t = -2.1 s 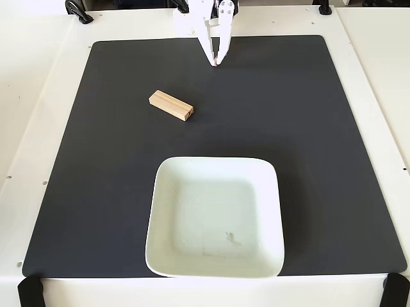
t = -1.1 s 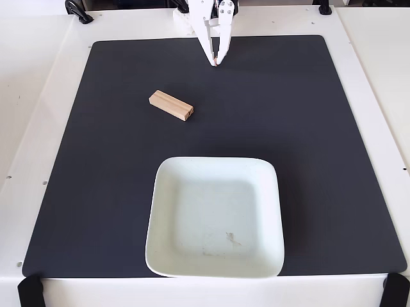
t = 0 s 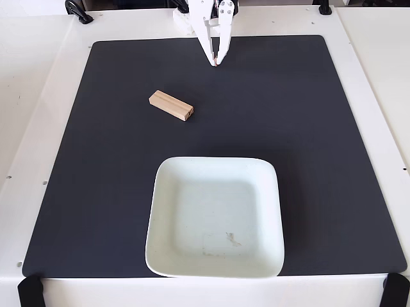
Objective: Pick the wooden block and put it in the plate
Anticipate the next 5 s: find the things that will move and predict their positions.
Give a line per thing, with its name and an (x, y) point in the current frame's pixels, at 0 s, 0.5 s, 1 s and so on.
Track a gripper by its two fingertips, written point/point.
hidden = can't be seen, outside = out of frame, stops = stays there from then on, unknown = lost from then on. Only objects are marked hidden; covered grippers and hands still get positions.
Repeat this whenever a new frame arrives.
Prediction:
white robot gripper: (214, 65)/(218, 64) (217, 65)/(220, 63) (207, 31)/(211, 29) (197, 8)/(199, 8) (189, 27)/(180, 38) (180, 47)/(160, 68) (178, 66)/(153, 96) (185, 83)/(165, 119) (184, 89)/(164, 124) (182, 97)/(161, 130) (179, 100)/(161, 129)

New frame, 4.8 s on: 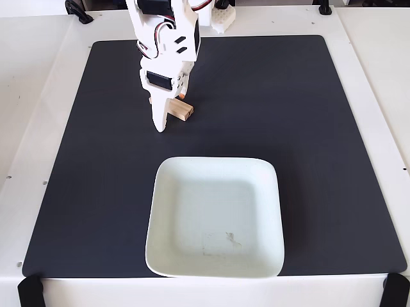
wooden block: (171, 106) (165, 110) (163, 110) (163, 75) (211, 102) (254, 185) (219, 208) (198, 210) (200, 219) (204, 225) (205, 226)
white robot gripper: (181, 98)/(161, 131) (174, 106)/(163, 125) (171, 106)/(164, 121) (173, 71)/(169, 84) (214, 93)/(227, 107) (239, 183)/(268, 182) (204, 206)/(234, 205) (186, 207)/(215, 207) (183, 202)/(230, 200) (184, 200)/(256, 190) (200, 167)/(230, 161)

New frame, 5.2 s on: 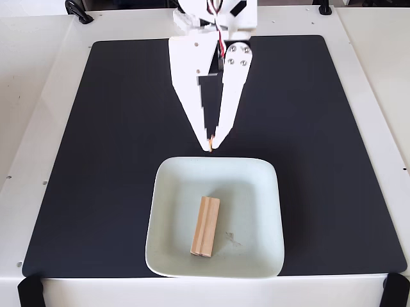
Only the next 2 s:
white robot gripper: (208, 150)/(213, 148) (236, 56)/(242, 53) (225, 54)/(230, 51) (223, 66)/(227, 64) (218, 65)/(222, 63)

